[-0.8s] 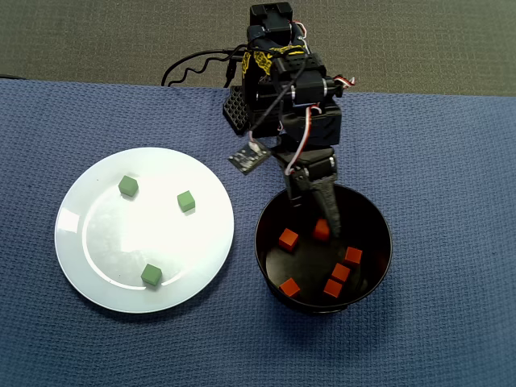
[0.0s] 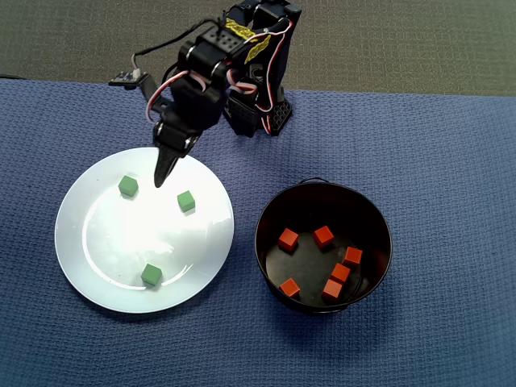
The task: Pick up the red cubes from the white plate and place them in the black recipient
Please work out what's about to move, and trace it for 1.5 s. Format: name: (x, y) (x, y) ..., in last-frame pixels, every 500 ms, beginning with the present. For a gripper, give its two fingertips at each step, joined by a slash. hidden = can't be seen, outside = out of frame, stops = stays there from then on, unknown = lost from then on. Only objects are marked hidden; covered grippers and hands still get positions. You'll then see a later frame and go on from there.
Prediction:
gripper: (164, 180)/(162, 182) (194, 185)/(194, 185) (238, 181)/(238, 181) (250, 177)/(250, 177)

